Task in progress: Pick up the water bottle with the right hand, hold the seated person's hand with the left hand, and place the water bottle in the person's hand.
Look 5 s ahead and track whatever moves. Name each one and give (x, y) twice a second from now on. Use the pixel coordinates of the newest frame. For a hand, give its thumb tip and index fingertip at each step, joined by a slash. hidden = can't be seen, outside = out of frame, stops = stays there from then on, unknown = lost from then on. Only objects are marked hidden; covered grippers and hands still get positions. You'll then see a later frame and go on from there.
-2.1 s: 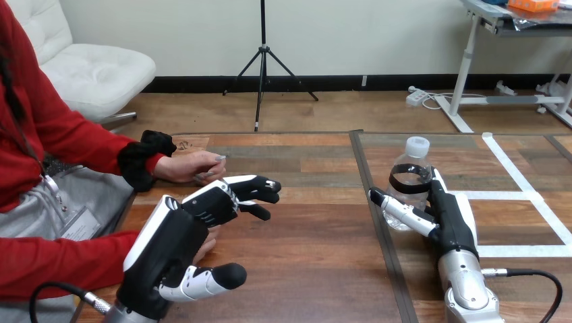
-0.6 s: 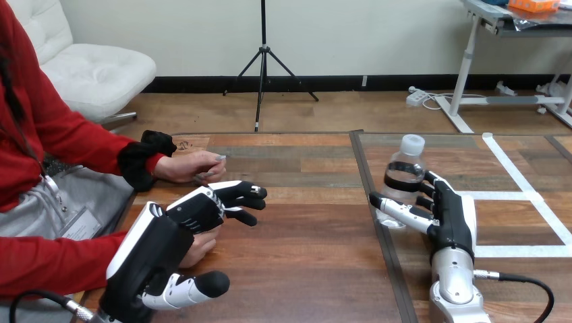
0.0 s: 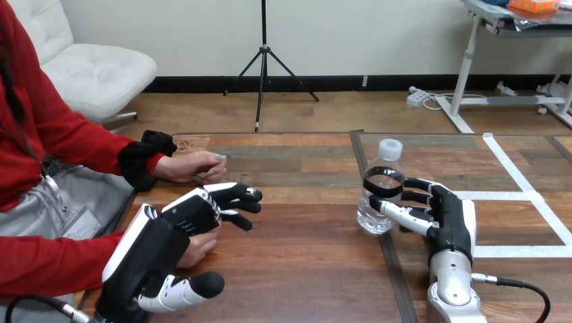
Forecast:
clear plastic water bottle: (381, 188) (385, 187) (375, 202) (365, 216) (361, 219) stops
left robot hand: (217, 284)/(260, 195) (216, 286)/(257, 197) (215, 286)/(256, 196) (215, 287)/(254, 196) (214, 287)/(253, 195) (215, 286)/(254, 196) (215, 285)/(254, 196) (219, 283)/(258, 196) (226, 283)/(266, 198) (239, 284)/(277, 200) (246, 282)/(282, 198)
right robot hand: (373, 200)/(404, 182) (374, 196)/(399, 184) (377, 189)/(401, 178) (380, 181)/(402, 172) (381, 174)/(404, 166) (377, 179)/(400, 168) (372, 186)/(396, 172) (359, 201)/(383, 180) (349, 201)/(383, 177) (340, 194)/(385, 167) (335, 188)/(384, 160)

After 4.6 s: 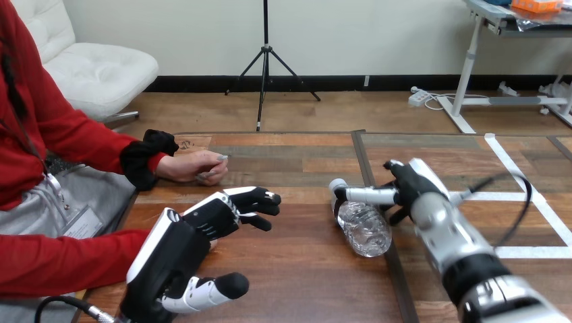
left robot hand: (242, 285)/(279, 200) (247, 282)/(283, 198) (250, 281)/(284, 194) (252, 279)/(286, 191) (258, 276)/(294, 185) (269, 271)/(306, 177) (276, 267)/(313, 169) (271, 265)/(311, 164) (266, 267)/(309, 164) (245, 264)/(291, 160) (225, 261)/(274, 156)
right robot hand: (338, 193)/(385, 165) (334, 187)/(384, 159) (329, 187)/(380, 157) (322, 193)/(372, 163) (314, 202)/(364, 170) (306, 212)/(355, 177) (302, 219)/(350, 183) (309, 226)/(352, 188) (317, 224)/(356, 185) (328, 225)/(359, 186) (339, 226)/(362, 187)
human hand (nearer to camera) on the right: (220, 226)/(216, 239) (218, 226)/(215, 239) (218, 225)/(214, 238) (217, 225)/(214, 237) (218, 223)/(214, 235) (218, 220)/(215, 232) (219, 217)/(216, 230) (219, 215)/(216, 227) (219, 213)/(216, 225) stops

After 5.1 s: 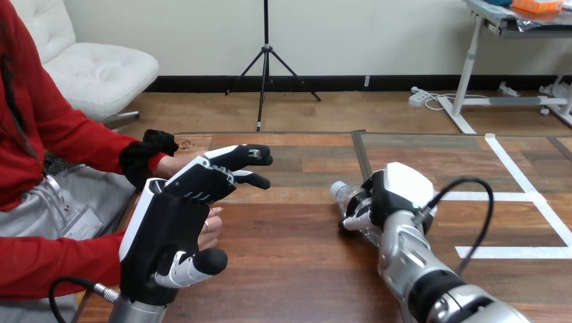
clear plastic water bottle: (366, 218) (361, 220) (354, 224) (353, 229) (362, 234) (364, 233) (360, 223) (358, 206) (363, 190) (374, 179) (378, 179)
left robot hand: (221, 261)/(270, 155) (219, 264)/(271, 158) (216, 266)/(269, 160) (214, 269)/(267, 161) (216, 269)/(271, 166) (209, 266)/(265, 167) (204, 265)/(260, 168) (205, 266)/(260, 171) (208, 266)/(262, 173) stops
right robot hand: (341, 227)/(363, 187) (333, 228)/(352, 190) (324, 236)/(341, 195) (324, 243)/(336, 200) (331, 249)/(342, 204) (331, 245)/(343, 200) (326, 234)/(340, 188) (319, 216)/(338, 169) (321, 198)/(343, 151) (336, 180)/(365, 137) (346, 176)/(379, 137)

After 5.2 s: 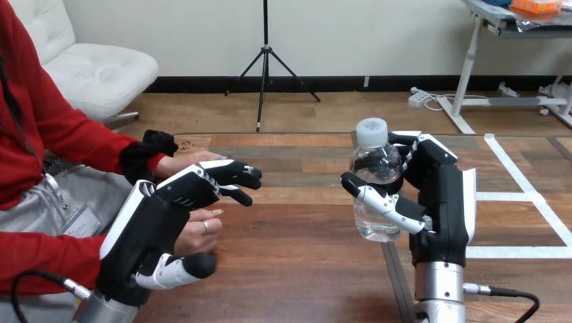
clear plastic water bottle: (376, 182) (378, 185) (380, 189) (381, 193) (379, 196) (377, 196) (374, 195) (373, 192) (374, 184) (377, 180) (381, 176)
left robot hand: (210, 264)/(260, 177) (214, 264)/(254, 172) (218, 265)/(248, 167) (224, 268)/(244, 164) (222, 276)/(233, 164) (197, 277)/(203, 165) (181, 272)/(186, 165) (173, 266)/(182, 166) (161, 266)/(171, 172) (148, 274)/(161, 185) (136, 283)/(150, 198)
right robot hand: (345, 178)/(379, 140) (349, 181)/(384, 145) (354, 183)/(390, 149) (356, 186)/(393, 153) (354, 189)/(391, 157) (352, 190)/(388, 157) (349, 189)/(386, 156) (347, 186)/(385, 153) (348, 180)/(387, 145) (351, 176)/(390, 140) (353, 173)/(393, 136)
human hand (farther from camera) on the left: (226, 158)/(223, 170) (211, 173)/(208, 185) (195, 187)/(192, 201) (189, 199)/(186, 211) (189, 200)/(188, 212) (214, 171)/(216, 183) (227, 158)/(229, 170) (225, 167)/(225, 177) stops
human hand (nearer to camera) on the right: (222, 212)/(220, 224) (223, 213)/(221, 226) (225, 214)/(223, 227) (227, 217)/(224, 230) (228, 220)/(224, 233) (229, 223)/(224, 236) (232, 225)/(227, 238) (235, 227)/(229, 239) (237, 230)/(232, 241) stops

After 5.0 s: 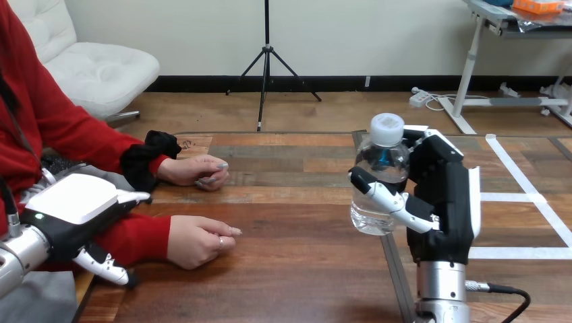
clear plastic water bottle: (381, 176) (384, 174) (386, 170) (387, 171) (385, 175) (379, 176) (374, 177) (368, 178) (359, 181) (346, 183) (335, 185)
left robot hand: (136, 283)/(150, 198) (119, 284)/(137, 203) (113, 280)/(130, 201) (115, 272)/(134, 198) (120, 268)/(136, 200) (125, 266)/(137, 203) (130, 264)/(140, 206) (135, 263)/(142, 207) (139, 263)/(144, 208) (144, 260)/(146, 206) (159, 258)/(159, 204)
right robot hand: (353, 173)/(393, 136) (357, 172)/(398, 133) (358, 169)/(399, 128) (358, 170)/(400, 129) (357, 175)/(398, 133) (351, 177)/(393, 134) (345, 179)/(387, 135) (341, 180)/(382, 136) (330, 182)/(371, 138) (317, 185)/(355, 139) (306, 188)/(341, 141)
human hand (nearer to camera) on the right: (240, 232)/(234, 244) (242, 234)/(235, 244) (243, 235)/(236, 245) (244, 234)/(237, 244) (246, 234)/(239, 245) (247, 235)/(239, 246) (247, 235)/(240, 246) (248, 234)/(241, 246) (248, 232)/(242, 245) (246, 226)/(241, 239) (241, 220)/(238, 234)

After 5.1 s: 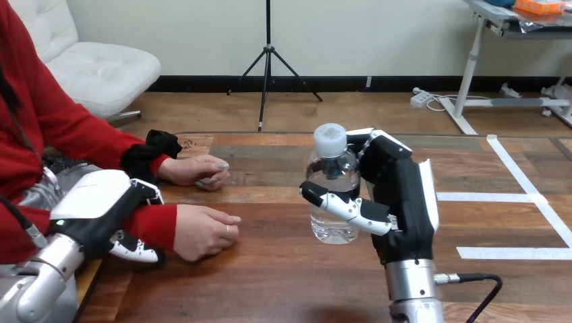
clear plastic water bottle: (333, 186) (324, 185) (314, 185) (309, 183) (307, 180) (306, 178) (306, 178) (303, 180) (295, 185) (288, 190) (286, 195)
left robot hand: (163, 258)/(163, 203) (166, 257)/(166, 203) (169, 256)/(169, 202) (171, 254)/(172, 201) (173, 252)/(174, 200) (173, 251)/(174, 200) (173, 255)/(174, 203) (173, 258)/(175, 205) (175, 258)/(177, 205) stops
right robot hand: (304, 188)/(339, 141) (294, 189)/(328, 141) (284, 190)/(316, 140) (279, 188)/(310, 138) (276, 186)/(308, 134) (274, 185)/(307, 133) (275, 184)/(307, 133) (272, 186)/(303, 135) (265, 191)/(295, 139) (257, 196)/(287, 144) (256, 202)/(284, 149)
human hand (nearer to camera) on the right: (240, 220)/(238, 233) (243, 220)/(241, 233) (246, 221)/(244, 234) (248, 215)/(251, 239) (248, 204)/(261, 248) (249, 206)/(265, 251) (250, 214)/(266, 252) (251, 215)/(267, 256) (253, 211)/(269, 256) (255, 207)/(271, 255) (255, 212)/(273, 255)

